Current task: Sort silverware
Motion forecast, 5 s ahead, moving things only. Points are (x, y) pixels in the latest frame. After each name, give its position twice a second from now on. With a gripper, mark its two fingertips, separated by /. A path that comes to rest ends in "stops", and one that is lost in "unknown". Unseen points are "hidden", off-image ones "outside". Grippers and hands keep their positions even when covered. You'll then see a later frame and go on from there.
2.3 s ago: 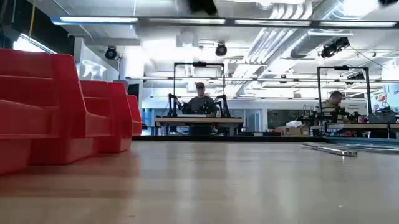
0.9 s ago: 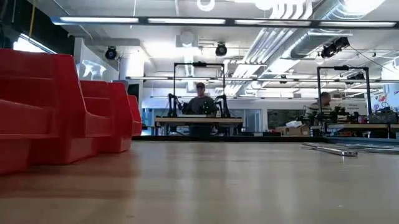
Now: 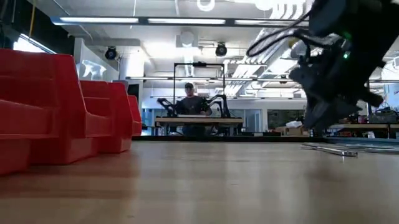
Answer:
silver table knife: (330, 150) (329, 151) (326, 155) (322, 159) (324, 164) (350, 173) (373, 182) (362, 183) (320, 171) (315, 167) (327, 169)
left gripper: outside outside outside outside (183, 52)/(183, 47) (252, 135)/(237, 124) (320, 204)/(291, 187) (372, 210)/(344, 194) (391, 202)/(374, 193) (367, 189)/(357, 184) (325, 175)/(317, 171)
right gripper: (317, 131)/(307, 126) (316, 151)/(311, 148) (308, 155)/(302, 152) (300, 159)/(292, 156) (302, 153)/(294, 149) (346, 103)/(341, 100) (384, 93)/(382, 89) (388, 181)/(383, 171) (381, 183)/(373, 174) (387, 181)/(380, 173) (398, 169)/(398, 161)

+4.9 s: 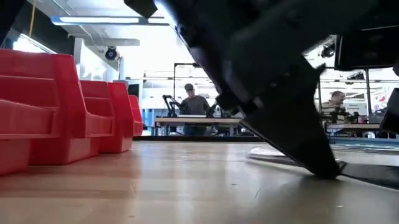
silver table knife: (334, 167) (299, 179) (302, 177) (319, 177) (337, 178) (323, 177) (298, 172) (299, 171) (307, 171) (315, 172) (305, 171)
left gripper: (330, 177)/(324, 174) (303, 167)/(288, 157) (279, 179)/(269, 169) (296, 180)/(288, 172) (296, 173)/(292, 170) (300, 177)/(294, 173) (325, 188)/(313, 181) (330, 189)/(318, 182) (330, 187)/(321, 182) (329, 186)/(323, 181) (283, 181)/(278, 175)
right gripper: (398, 171)/(398, 163) (398, 159)/(398, 152) (398, 159)/(398, 152) (393, 173)/(387, 165) (375, 186)/(363, 178) (352, 181)/(341, 173) (339, 178)/(325, 168) (340, 180)/(326, 170) (343, 183)/(331, 175) (347, 186)/(337, 180) (348, 188)/(338, 181)

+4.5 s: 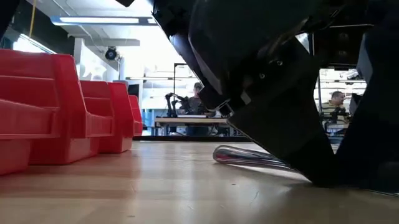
silver table knife: (315, 172) (305, 171) (295, 170) (294, 170) (298, 169) (299, 169) (294, 169) (290, 168) (288, 166) hidden hidden
left gripper: (329, 186)/(323, 181) (283, 181)/(278, 175) (236, 175)/(232, 168) (229, 156)/(233, 151) (240, 166)/(244, 161) (252, 169)/(257, 162) (266, 163)/(269, 158) (267, 182)/(267, 177) (262, 180)/(264, 175) outside outside
right gripper: (347, 186)/(337, 180) (348, 188)/(338, 181) (349, 189)/(338, 183) (349, 190)/(338, 183) (348, 189)/(338, 182) (347, 189)/(337, 182) (346, 189)/(336, 182) (342, 138)/(332, 131) (335, 62)/(328, 56) outside outside

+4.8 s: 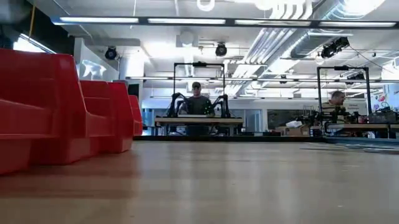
red plastic bin: (32, 112) (35, 111) (38, 109) (40, 108) (40, 108) (36, 113) (31, 112) (30, 112) (26, 110) stops
red plastic bin: (82, 118) (84, 119) (86, 119) (87, 119) (87, 119) (84, 118) (80, 118) (78, 117) (73, 117) stops
red plastic bin: (113, 121) (115, 121) (117, 121) (118, 121) (118, 121) (121, 119) (124, 118) (121, 119) (113, 120) (108, 120) (108, 120)
left gripper: outside outside outside (74, 26)/(70, 24) (67, 93)/(71, 92) (16, 90)/(25, 90) (0, 72)/(3, 72) (0, 72)/(9, 72) outside outside outside
right gripper: outside outside outside (318, 125)/(312, 120) (305, 110)/(302, 95) (294, 98)/(290, 81) (208, 80)/(218, 96) (173, 90)/(180, 97) (254, 53)/(255, 54) (329, 57)/(325, 54) (334, 111)/(329, 109)

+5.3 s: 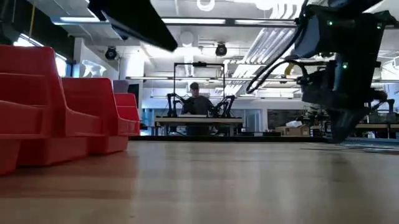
silver table knife: (346, 149) (327, 151) (307, 155) (295, 160) (289, 158) (277, 154) (265, 152) (258, 152) (255, 151) (249, 149) hidden
left gripper: (173, 51)/(176, 47) (177, 55)/(180, 51) (193, 80)/(196, 74) (240, 134)/(241, 127) (291, 164)/(286, 160) (295, 164)/(291, 161) (262, 155)/(261, 151) (216, 150)/(221, 145) (222, 161)/(226, 157) (220, 159)/(223, 156) outside
right gripper: (337, 144)/(332, 142) (320, 143)/(314, 141) (312, 142)/(306, 140) (322, 151)/(316, 144) (318, 158)/(305, 148) (307, 161)/(297, 155) (303, 164)/(298, 161) (302, 164)/(297, 161) (322, 127)/(305, 121) (352, 72)/(317, 61) outside

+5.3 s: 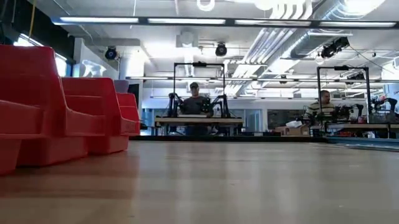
silver table knife: (337, 146) (337, 146) (337, 146) (337, 146) (337, 146) (335, 144) (338, 146) (328, 149) (298, 154) (321, 157) (330, 158)
red plastic bin: (24, 110) (24, 110) (37, 114) stops
red plastic bin: (70, 116) (70, 116) (85, 119) stops
left gripper: outside outside outside outside outside outside outside outside (186, 18)/(190, 12) (252, 114)/(248, 98) (332, 154)/(320, 139)
right gripper: outside outside (302, 85)/(295, 79) (325, 122)/(319, 118) (333, 143)/(329, 141) (335, 142)/(332, 140) (343, 140)/(339, 137) (341, 140)/(336, 138) (329, 129)/(323, 125) (377, 154)/(372, 148) (398, 163)/(396, 151)

